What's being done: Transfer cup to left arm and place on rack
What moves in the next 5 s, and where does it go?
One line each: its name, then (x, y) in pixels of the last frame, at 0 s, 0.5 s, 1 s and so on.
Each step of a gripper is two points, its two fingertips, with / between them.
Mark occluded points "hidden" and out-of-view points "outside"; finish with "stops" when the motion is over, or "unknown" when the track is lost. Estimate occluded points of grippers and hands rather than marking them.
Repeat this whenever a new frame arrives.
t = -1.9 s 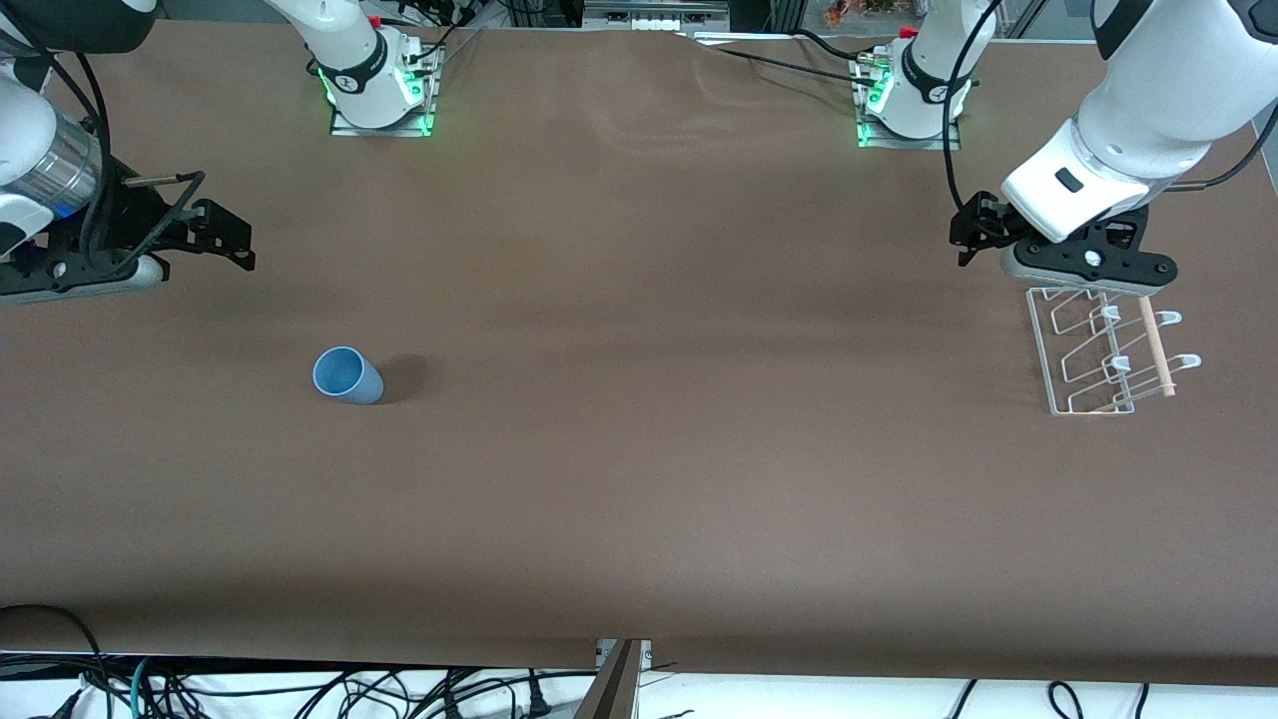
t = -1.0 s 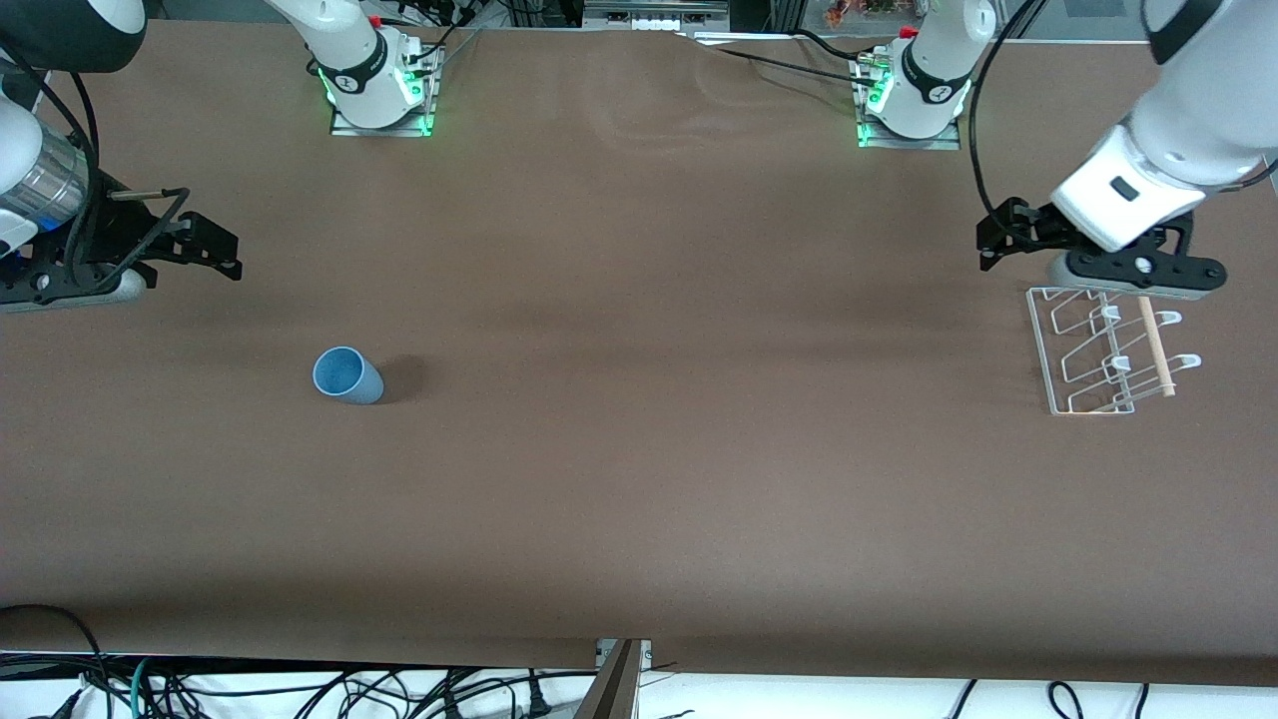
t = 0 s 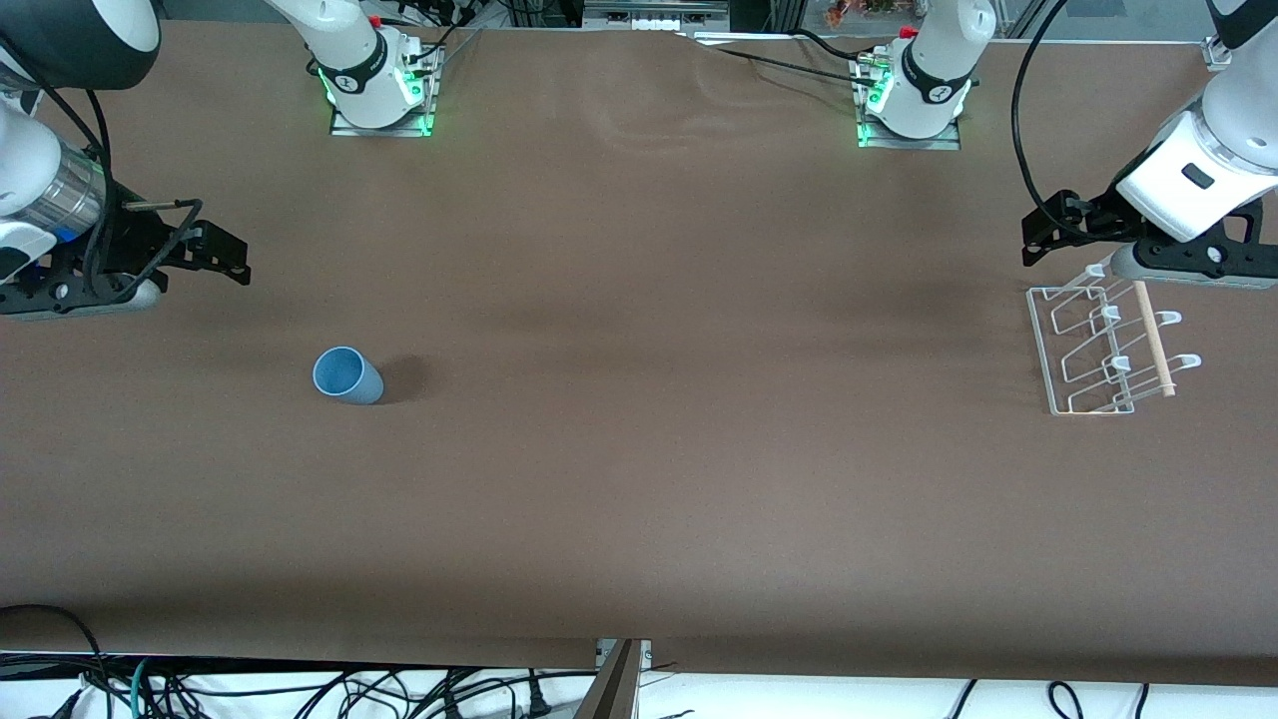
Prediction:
blue plastic cup: (347, 375) (347, 375) (347, 375) (347, 375) (347, 375) (347, 375) (347, 375) (347, 375) (350, 375) (385, 363) (502, 331)
robot's left gripper: (1027, 258)/(1108, 265) (1025, 258)/(1106, 265) (1023, 258)/(1103, 266) (1022, 258)/(1103, 266) (1019, 257)/(1100, 265) (1018, 254)/(1098, 261) (1017, 253)/(1098, 260) (1017, 252)/(1097, 260) (1017, 251)/(1097, 259) (1016, 251)/(1096, 259) (986, 252)/(1060, 266)
robot's right gripper: (168, 285)/(244, 278) (187, 324)/(257, 320) (228, 386)/(290, 383) (261, 393)/(316, 389) (271, 381)/(324, 377) (282, 375)/(327, 372) (296, 375)/(328, 372) (302, 375)/(328, 373) (321, 375)/(324, 375) (352, 365)/(355, 365) (474, 330)/(476, 330)

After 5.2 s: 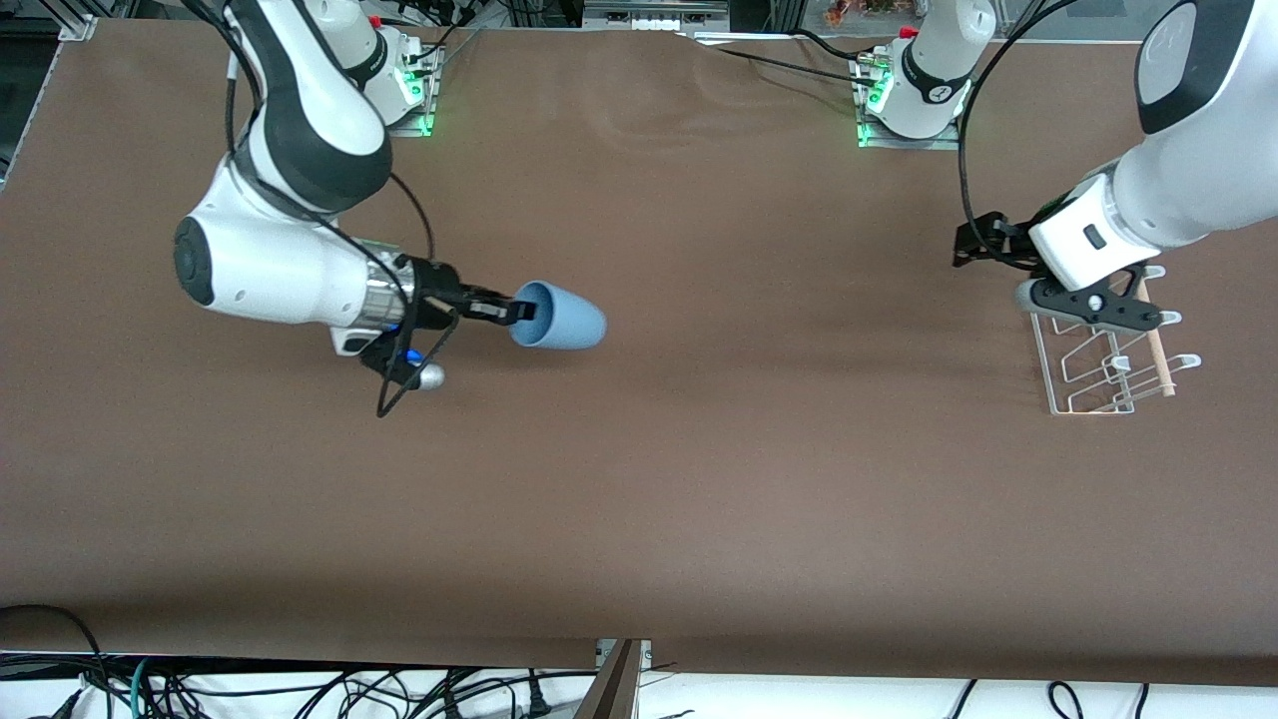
blue plastic cup: (557, 318) (686, 304) (744, 304) (761, 302) (761, 302) (759, 302) (759, 301) (784, 297) (860, 292) (945, 296) hidden
robot's left gripper: (958, 258)/(1027, 276) (912, 261)/(967, 301) (870, 277)/(901, 344) (852, 274)/(866, 353) (798, 281)/(802, 357) (773, 281)/(773, 342) (773, 283)/(772, 342) (781, 277)/(779, 335) (878, 269)/(875, 326) (999, 270)/(1005, 325) (1098, 278)/(1117, 331)
robot's right gripper: (529, 311)/(531, 311) (659, 289)/(660, 291) (728, 283)/(730, 285) (743, 279)/(744, 281) (742, 279)/(743, 282) (742, 280)/(743, 282) (742, 281)/(743, 283) (729, 272)/(742, 302) (645, 299)/(661, 352) (514, 315)/(547, 356) (349, 297)/(410, 316)

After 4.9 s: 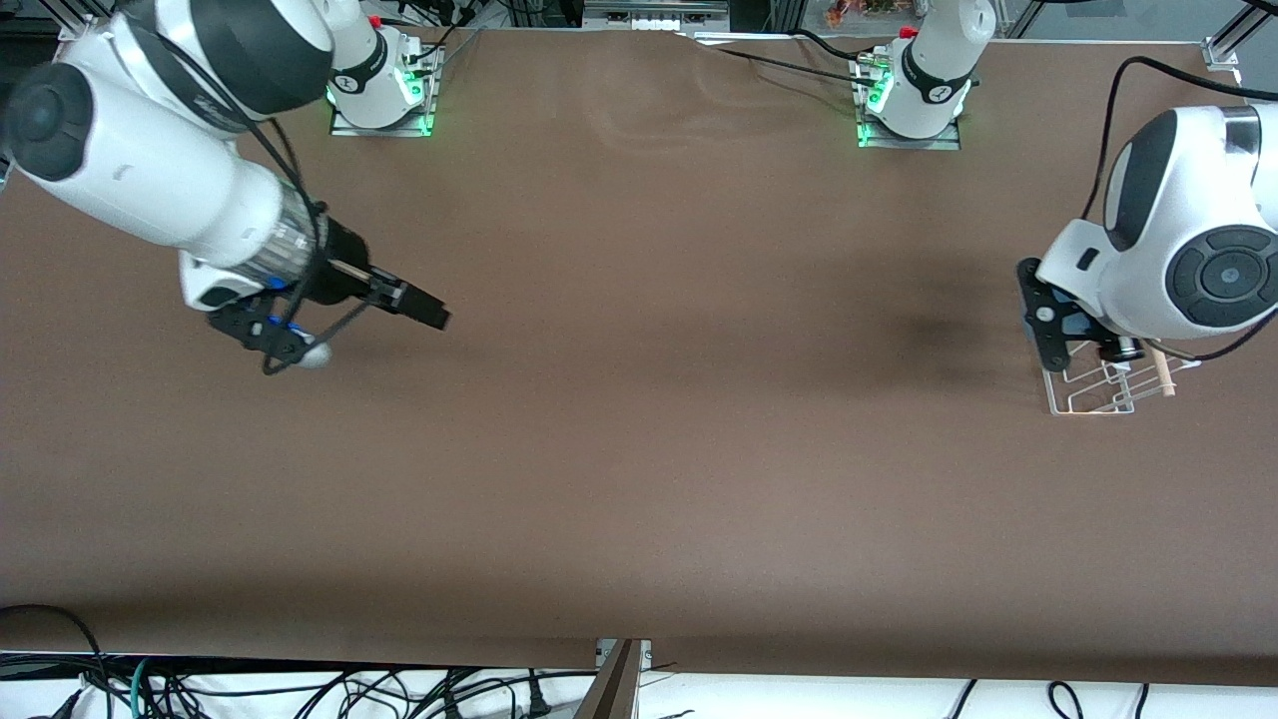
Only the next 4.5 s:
robot's left gripper: (1078, 275)/(1094, 329) (1150, 286)/(1184, 334) (1144, 297)/(1191, 334) (1134, 301)/(1185, 330) (1120, 312)/(1172, 338) (1121, 312)/(1173, 337) (1109, 313)/(1174, 343) (1110, 313)/(1180, 341) (1086, 268)/(1167, 291) (1059, 286)/(1142, 305)
robot's right gripper: (387, 298)/(444, 322) (189, 306)/(259, 311) (161, 296)/(235, 301) (137, 288)/(211, 295) (143, 288)/(216, 295) (144, 295)/(215, 303) (147, 291)/(215, 300) (148, 288)/(216, 297) (148, 284)/(217, 293) (143, 264)/(214, 272)

